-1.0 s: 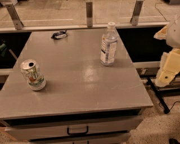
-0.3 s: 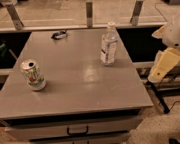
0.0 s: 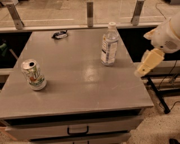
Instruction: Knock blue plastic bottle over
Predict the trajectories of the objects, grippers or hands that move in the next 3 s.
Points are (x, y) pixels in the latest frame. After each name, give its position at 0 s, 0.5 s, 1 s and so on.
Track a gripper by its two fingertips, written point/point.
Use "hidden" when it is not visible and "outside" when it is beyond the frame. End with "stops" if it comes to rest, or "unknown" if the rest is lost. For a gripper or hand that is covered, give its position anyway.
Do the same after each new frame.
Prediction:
clear plastic bottle with blue and white label: (109, 46) (109, 46) (109, 46) (106, 45) (90, 50) (74, 59) (63, 72)
robot gripper: (137, 74)/(145, 36) (122, 68)/(132, 35) (110, 65)/(121, 35) (96, 60)/(107, 31) (87, 55)/(97, 25) (83, 51)/(93, 21) (84, 52)/(95, 22)

